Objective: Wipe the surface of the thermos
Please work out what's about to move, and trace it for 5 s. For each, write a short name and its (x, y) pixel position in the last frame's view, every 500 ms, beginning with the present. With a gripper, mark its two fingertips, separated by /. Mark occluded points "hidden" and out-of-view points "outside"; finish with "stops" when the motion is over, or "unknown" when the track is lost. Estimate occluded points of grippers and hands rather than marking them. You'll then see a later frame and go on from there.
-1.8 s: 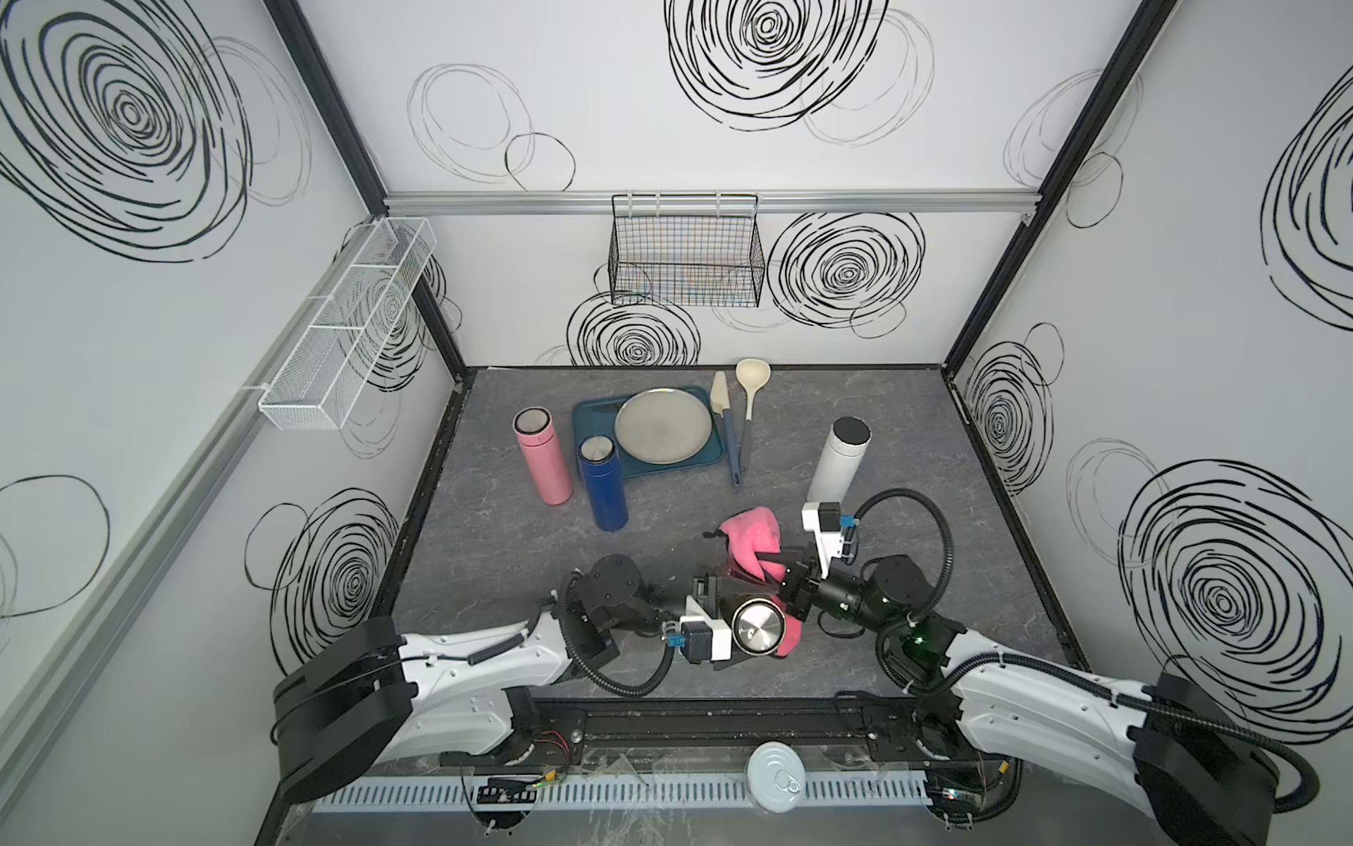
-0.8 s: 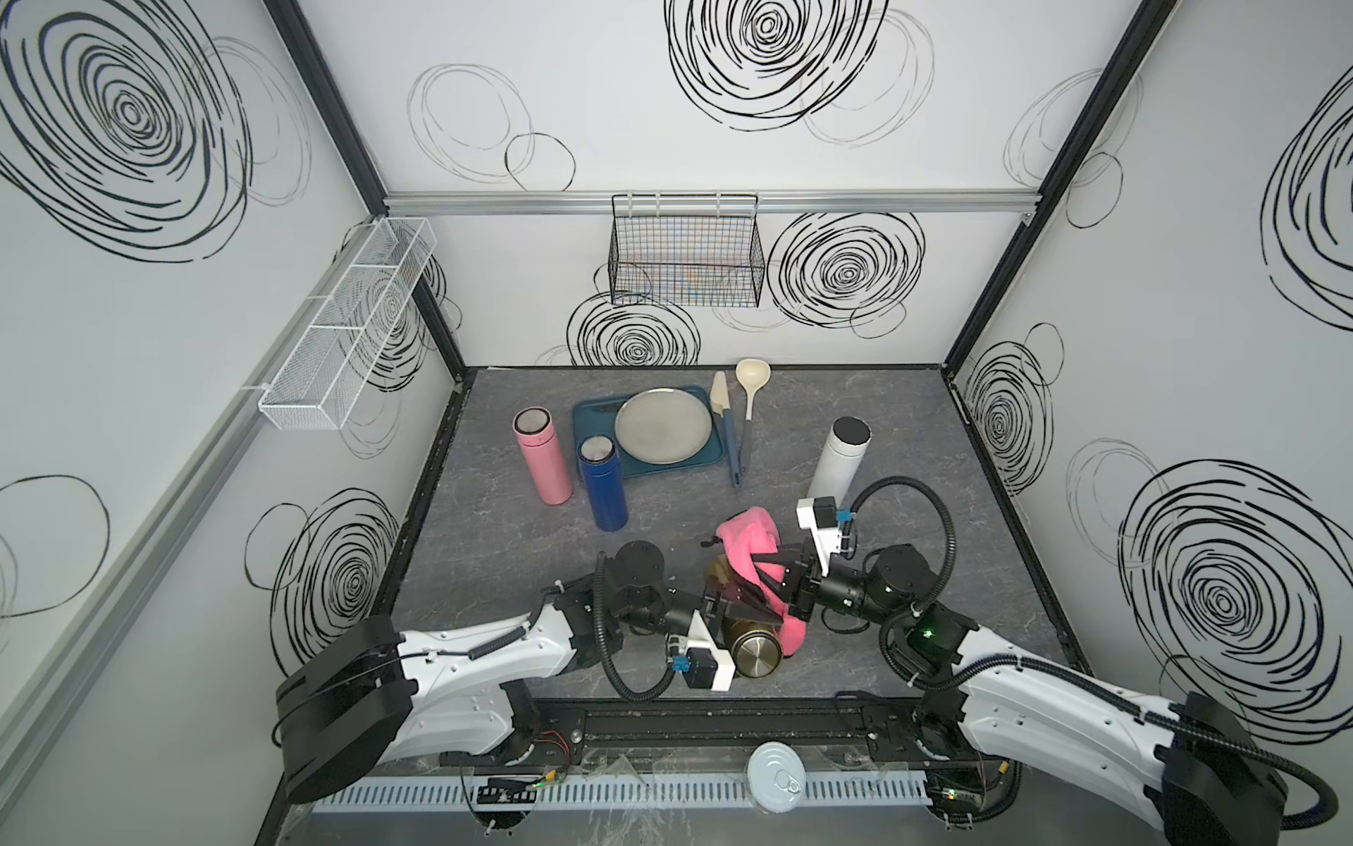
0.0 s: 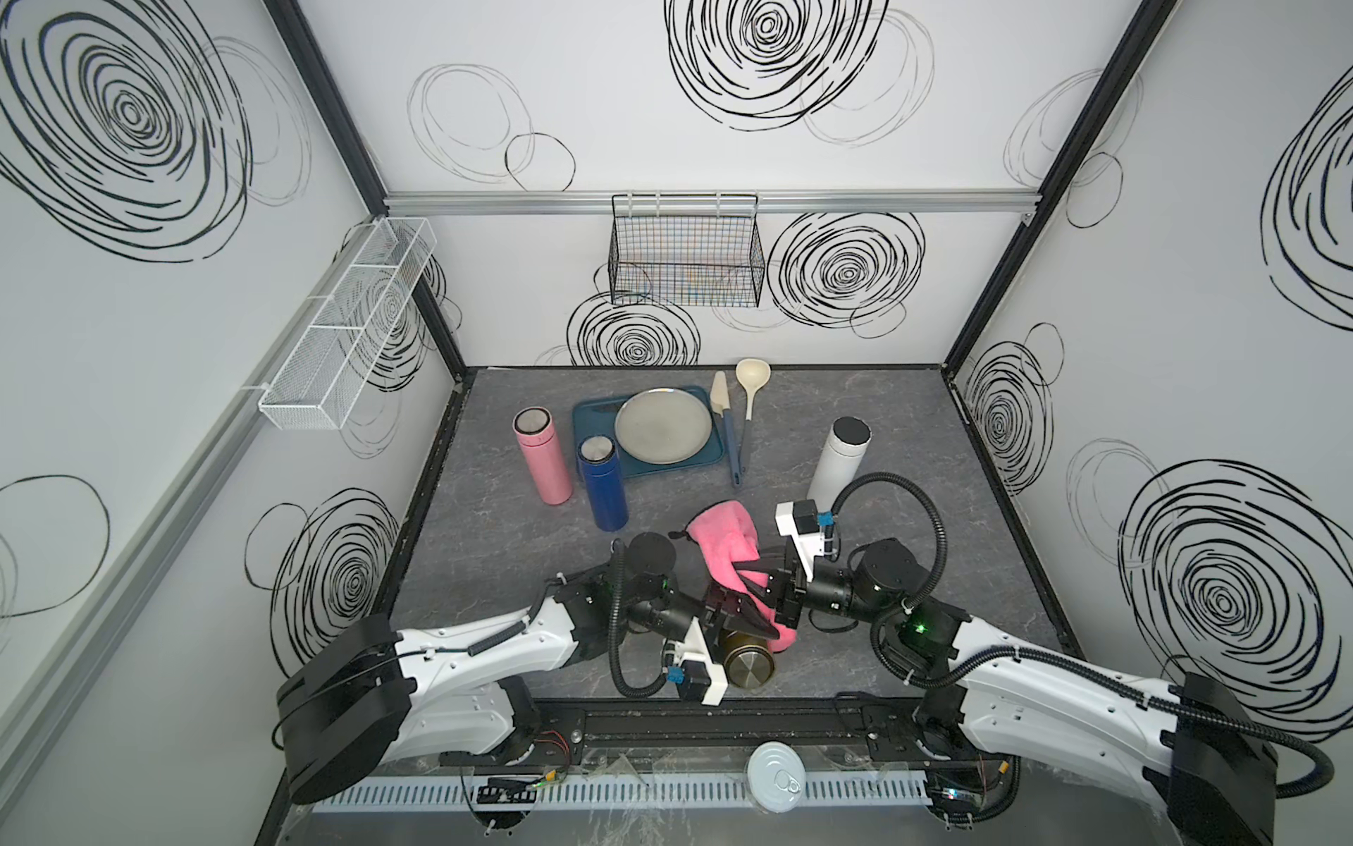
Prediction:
gold thermos: (736, 624) (732, 628) (734, 627) (740, 614) (739, 559) (723, 510) (703, 507) (692, 520) (688, 518) (681, 502) (678, 489)
pink cloth: (740, 565) (747, 578) (753, 577) (755, 570) (775, 577) (761, 566) (746, 555) (744, 564) (733, 570) (723, 565) (714, 561)
robot's left gripper: (777, 638)/(757, 677) (773, 647)/(750, 685) (774, 644)/(752, 682) (776, 633)/(758, 674) (766, 527)/(782, 578) (704, 435)/(744, 449) (687, 461)/(730, 470) (661, 476)/(705, 471) (655, 475)/(696, 464) (642, 482)/(679, 465) (630, 481)/(662, 458)
robot's right gripper: (724, 567)/(725, 564) (721, 571)/(722, 568) (732, 564)/(733, 562) (736, 560)/(737, 558) (754, 542)/(755, 540) (739, 544)/(741, 541) (721, 554)/(724, 551) (719, 545)/(721, 542) (688, 542)/(690, 539) (694, 560)/(697, 557) (695, 554)/(698, 552)

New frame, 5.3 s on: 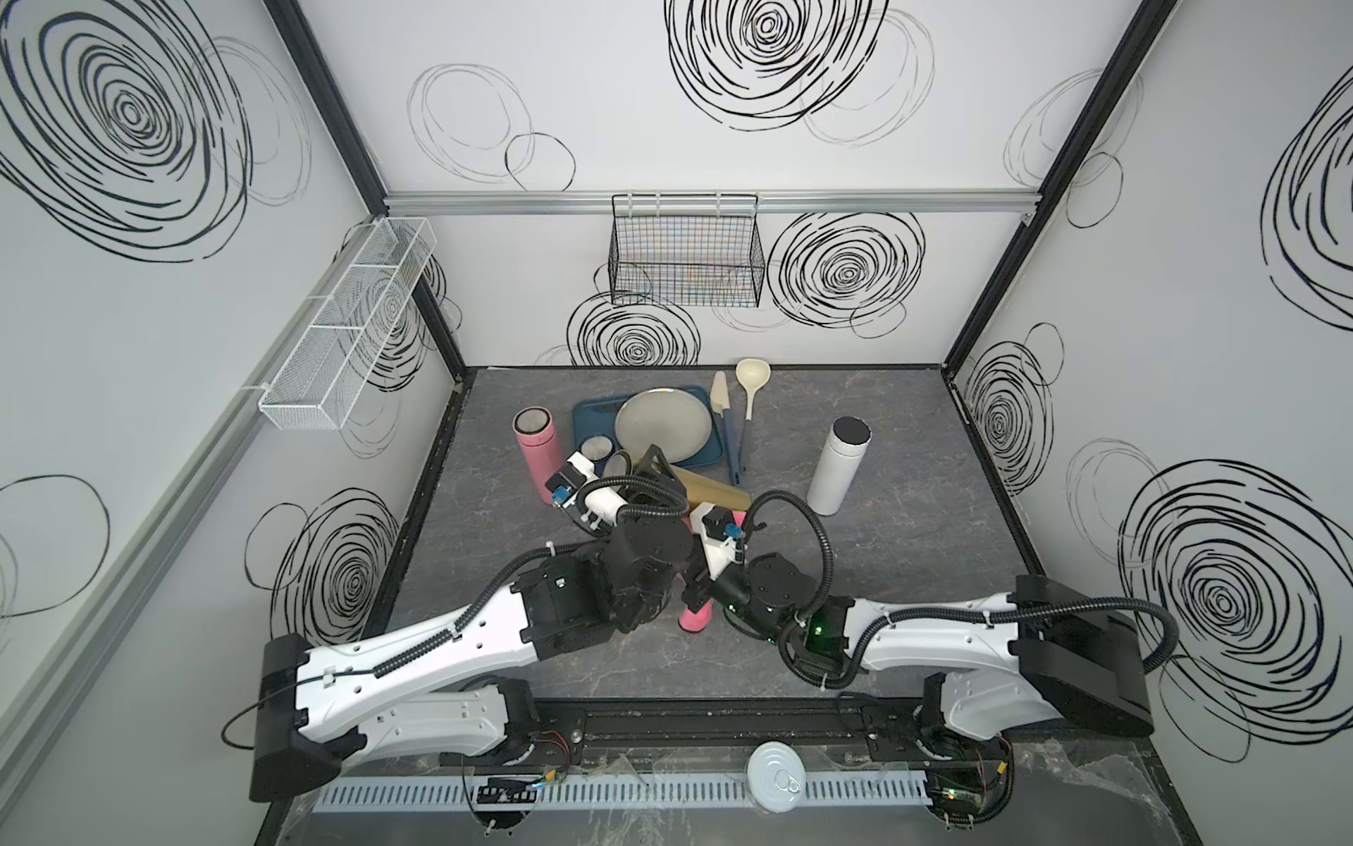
gold thermos: (683, 486) (689, 484) (693, 484) (696, 483) (704, 484) (700, 495) (698, 497) (713, 511) (727, 522) (733, 533) (730, 552)
pink cloth: (706, 563) (704, 563) (706, 559) (705, 557) (717, 565) (721, 573) (746, 560) (770, 539) (779, 537) (785, 552) (785, 570)
robot's left gripper: (629, 477)/(658, 452) (637, 478)/(665, 451) (641, 478)/(668, 450) (638, 473)/(663, 444) (652, 465)/(685, 443) (666, 459)/(704, 455) (675, 454)/(715, 465) (702, 460)/(738, 485) (723, 475)/(754, 509) (733, 486)/(762, 526) (744, 507)/(767, 554)
robot's right gripper: (665, 531)/(668, 529) (675, 525)/(678, 523) (679, 517)/(682, 515) (658, 502)/(662, 500) (688, 526)/(691, 524) (706, 545)/(709, 542) (733, 532)/(735, 531) (750, 511)/(753, 510) (763, 516)/(765, 515) (765, 537)/(768, 536) (758, 537)/(760, 536)

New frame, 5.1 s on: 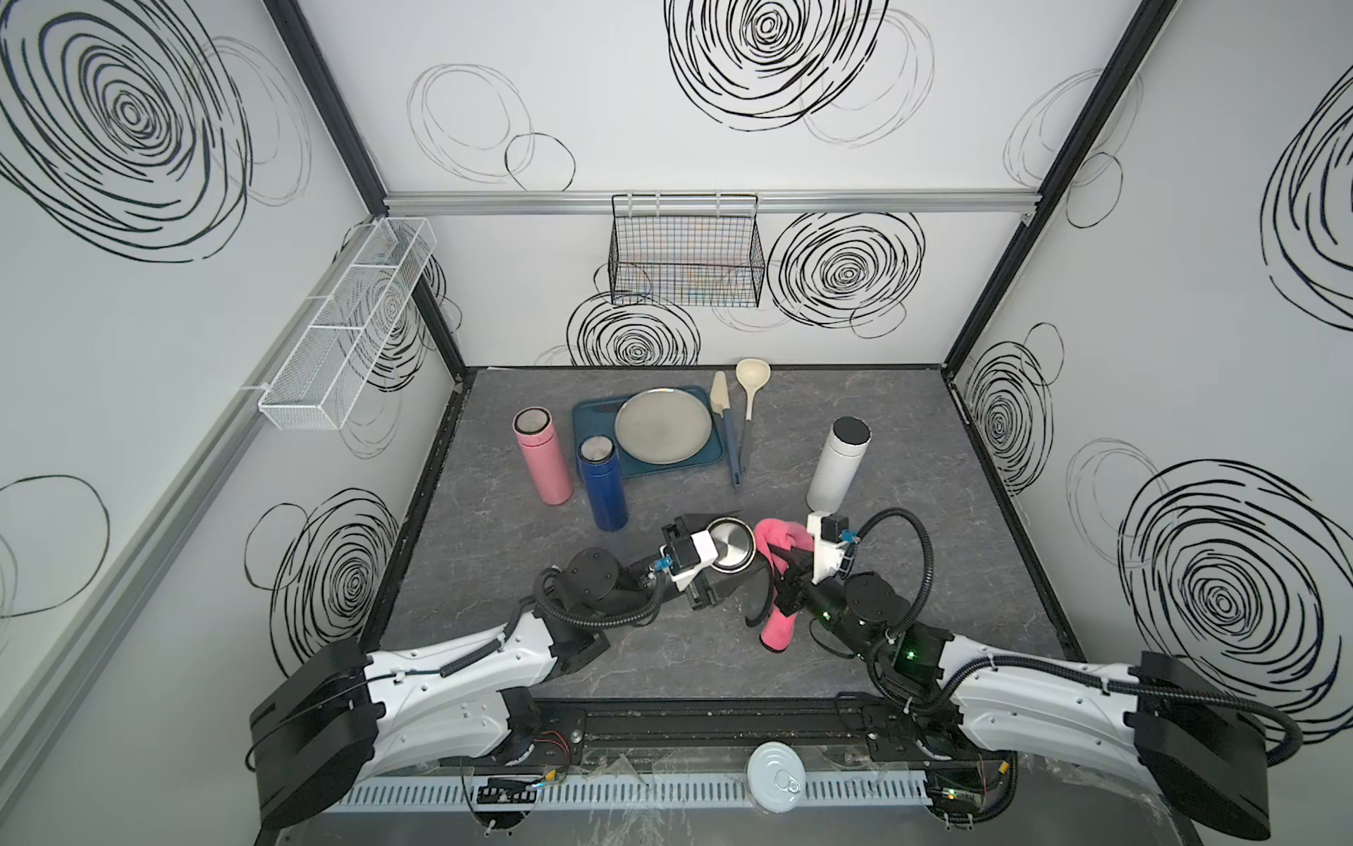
gold thermos: (729, 556) (729, 560) (729, 564) (729, 564) (727, 553) (725, 558) (726, 560) (721, 554) (687, 512) (678, 511) (670, 510)
pink cloth: (784, 573) (774, 564) (763, 555) (753, 548) (747, 548) (743, 547) (750, 549) (767, 561) (793, 564) (771, 570) (749, 577)
robot's left gripper: (742, 513)/(764, 560) (743, 506)/(765, 551) (734, 495)/(758, 535) (750, 530)/(766, 573) (737, 513)/(759, 554) (741, 521)/(761, 563) (738, 520)/(760, 563) (734, 512)/(759, 556) (664, 461)/(701, 482) (635, 460)/(664, 470) (628, 458)/(654, 465)
robot's right gripper: (762, 545)/(764, 544) (774, 535)/(776, 532) (741, 538)/(743, 536) (726, 531)/(728, 528) (740, 522)/(743, 520) (744, 515)/(747, 514) (753, 512)/(755, 511) (751, 524)/(754, 523) (772, 541)/(775, 540) (727, 557)/(729, 555) (721, 567)/(723, 564)

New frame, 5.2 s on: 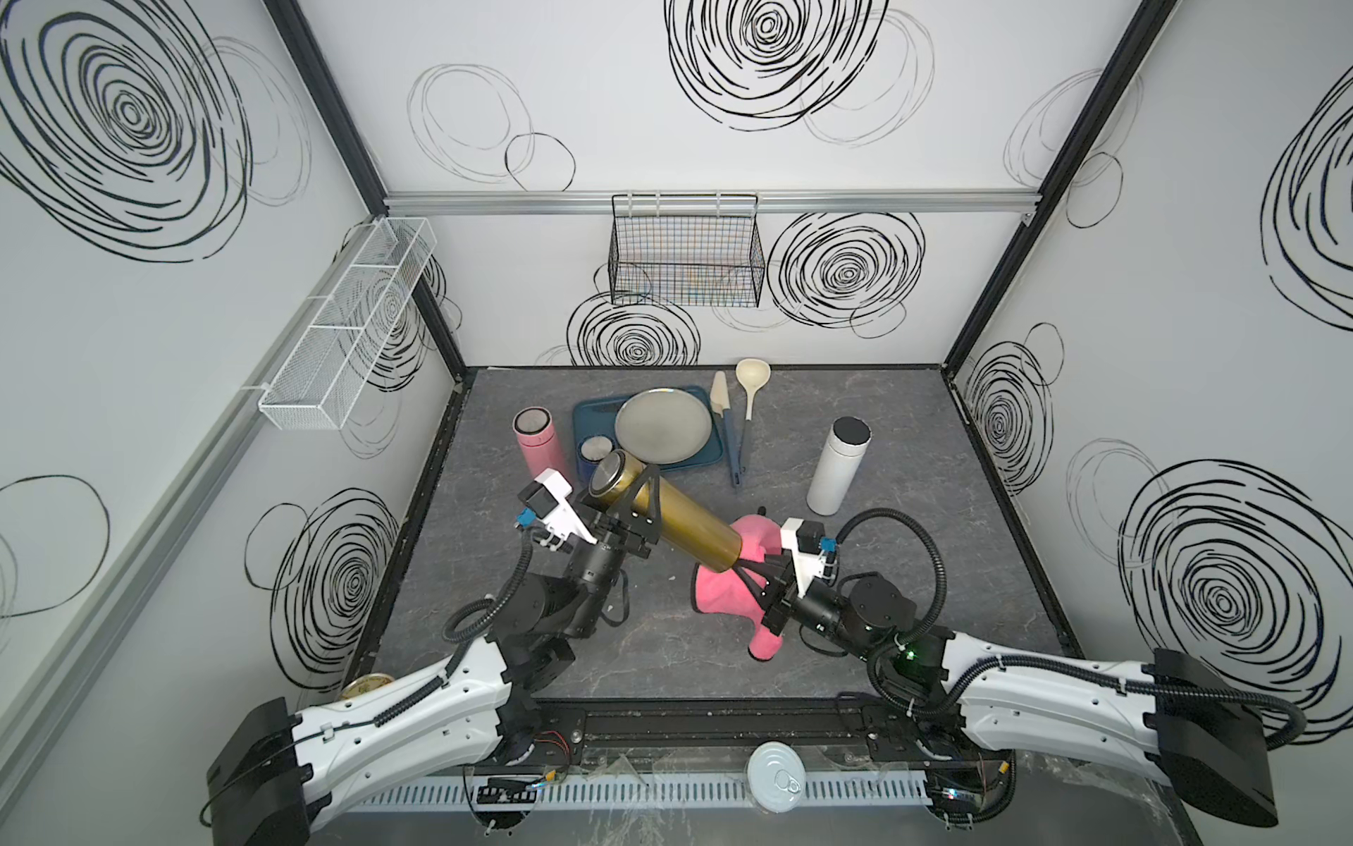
pink cloth: (740, 580) (731, 579) (725, 583) (724, 587) (724, 588) (728, 584) (733, 583) (741, 582) (780, 568) (860, 559) (921, 571)
robot's left gripper: (628, 459)/(654, 465) (628, 458)/(653, 465) (622, 456)/(646, 463) (621, 456)/(644, 463) (617, 454)/(640, 461) (619, 453)/(642, 460) (620, 453)/(643, 460) (623, 453)/(647, 460) (625, 448)/(663, 453) (651, 448)/(690, 457) (662, 445)/(698, 455)
robot's right gripper: (732, 559)/(734, 556) (725, 562)/(727, 559) (715, 566)/(717, 563) (717, 553)/(719, 550) (724, 551)/(726, 548) (709, 573)/(711, 569) (713, 569)/(715, 566) (719, 565)/(721, 562) (784, 522)/(786, 521) (862, 526)/(866, 527) (934, 540)/(937, 542)

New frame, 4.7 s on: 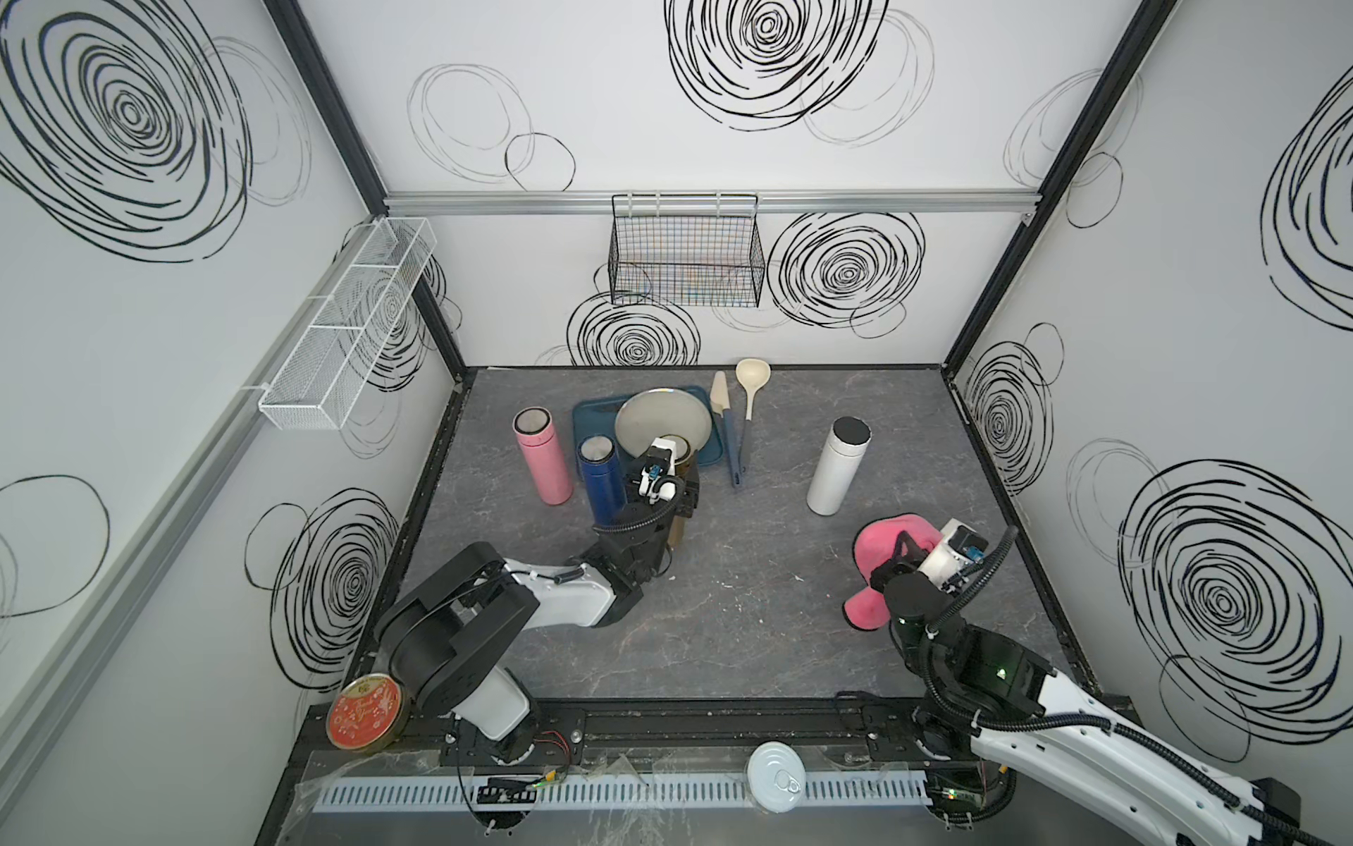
pink cloth: (892, 565) (941, 575) (932, 567) (932, 571) (932, 573) (928, 570) stops
robot's left gripper: (658, 443)/(695, 452) (660, 443)/(696, 452) (659, 442)/(695, 450) (656, 430)/(715, 445) (669, 430)/(732, 459) (711, 434)/(777, 449) (773, 456)/(831, 490) (772, 429)/(824, 452) (794, 441)/(843, 468) (828, 430)/(877, 456) (843, 423)/(893, 447)
robot's right gripper: (903, 535)/(907, 537) (951, 546)/(955, 548) (944, 536)/(947, 538) (945, 542)/(948, 544) (942, 543)/(944, 546) stops

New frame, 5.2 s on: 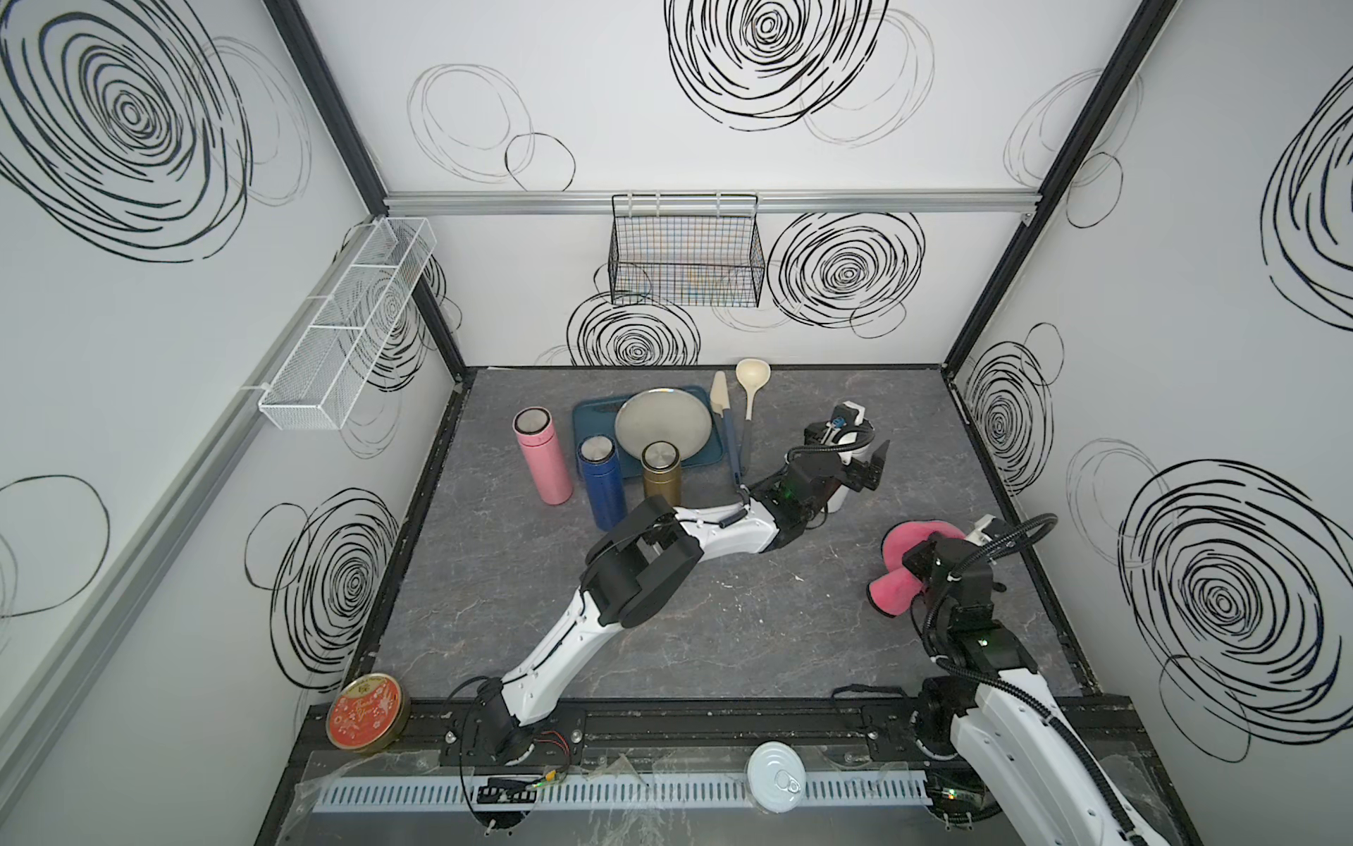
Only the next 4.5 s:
pink cloth: (922, 565) (922, 565) (917, 560) (816, 565) (798, 575) (779, 586) (761, 596) (765, 596) stops
white thermos: (841, 465) (850, 467) (827, 489) (769, 516) (763, 517) (757, 519) (751, 520) (753, 524) stops
robot's left gripper: (843, 422)/(891, 443) (848, 420)/(883, 436) (833, 440)/(866, 459) (768, 457)/(806, 485) (752, 463)/(787, 495) (764, 470)/(796, 508) (764, 466)/(796, 505) (766, 467)/(798, 507) (776, 480)/(806, 522) (784, 485)/(810, 530)
robot's right gripper: (935, 535)/(938, 538) (934, 535)/(937, 538) (928, 531)/(930, 534) (792, 534)/(795, 532) (746, 566)/(748, 563) (741, 586)/(743, 583) (745, 561)/(747, 558) (752, 556)/(755, 553) (760, 572)/(762, 569) (759, 580)/(761, 577)

